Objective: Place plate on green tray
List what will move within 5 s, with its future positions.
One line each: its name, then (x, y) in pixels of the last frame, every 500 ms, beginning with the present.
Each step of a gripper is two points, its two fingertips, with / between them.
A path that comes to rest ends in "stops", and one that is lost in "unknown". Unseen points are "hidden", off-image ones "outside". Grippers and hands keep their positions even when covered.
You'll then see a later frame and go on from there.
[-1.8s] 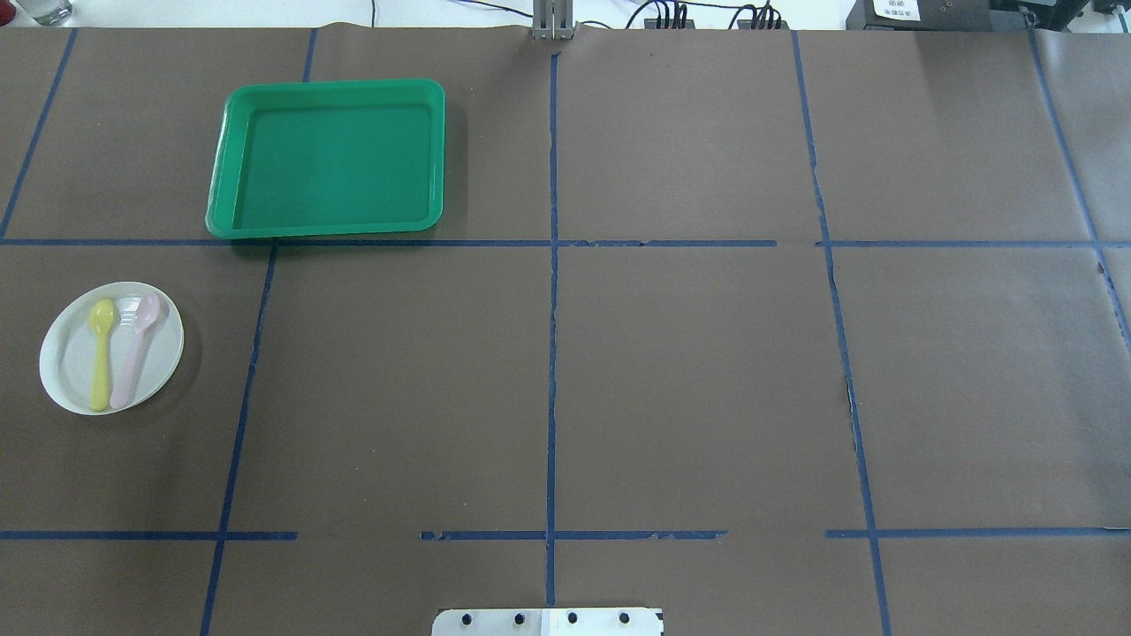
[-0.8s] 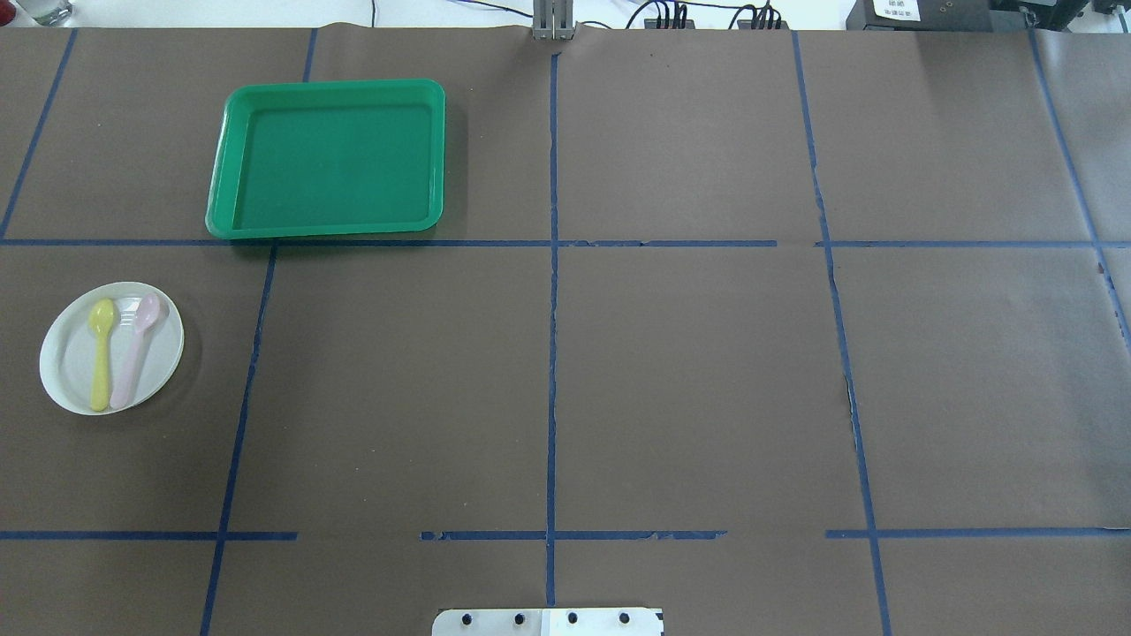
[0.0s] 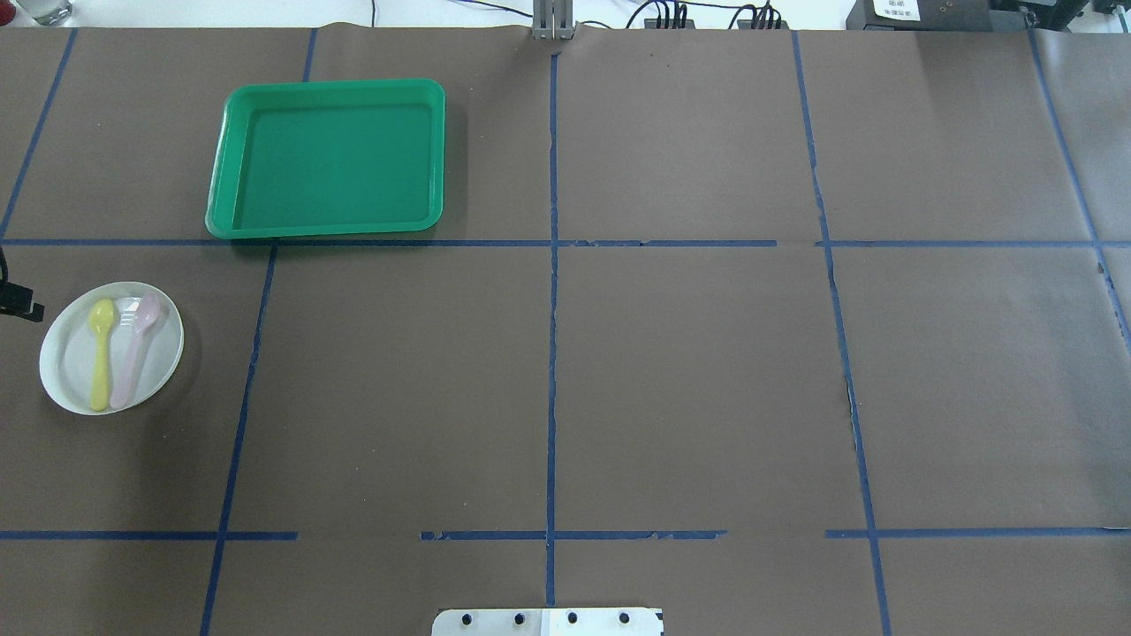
white plate with plastic cutlery: (111, 348) (111, 348) (111, 348) (110, 352) (102, 357) (80, 346) (55, 329) (94, 244) (158, 158) (212, 137) (266, 135)
black robot gripper: (42, 313)/(23, 314) (72, 345)/(49, 344) (75, 358)/(53, 354) (61, 360)/(50, 359) (46, 356)/(40, 358) outside outside outside (95, 165)/(87, 168) (152, 147)/(144, 150) (209, 150)/(201, 153)

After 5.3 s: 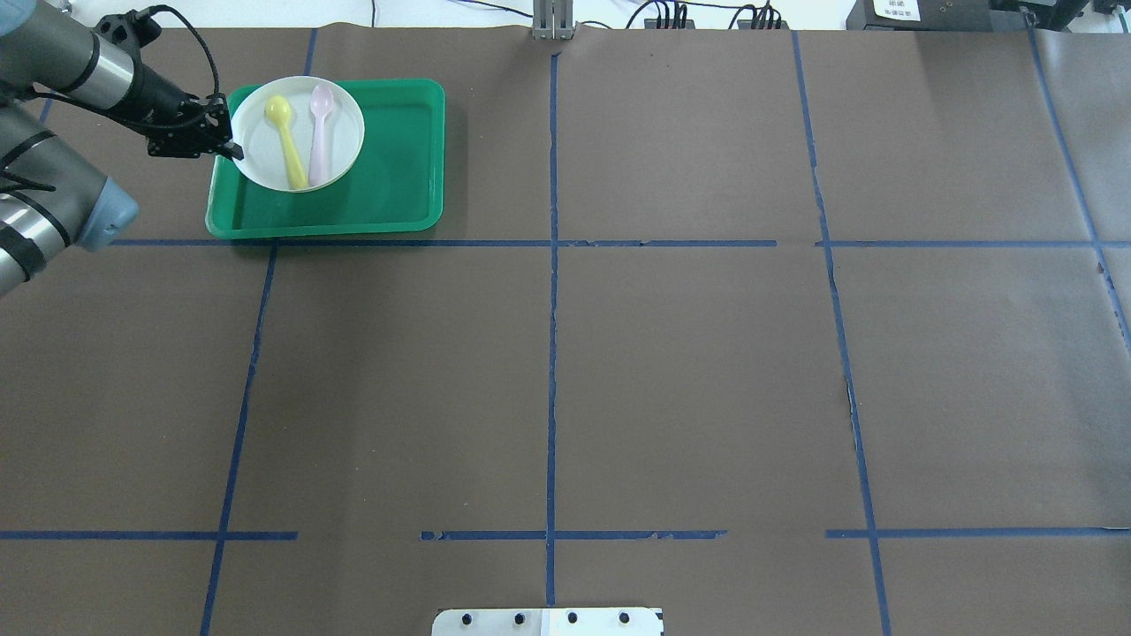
white plate with plastic cutlery: (297, 134) (323, 156) (329, 166) stops
black robot gripper: (242, 152)/(235, 155) (269, 172)/(264, 177) (276, 176)/(263, 185) (276, 146)/(225, 173) (244, 125)/(189, 152) outside outside outside outside outside outside

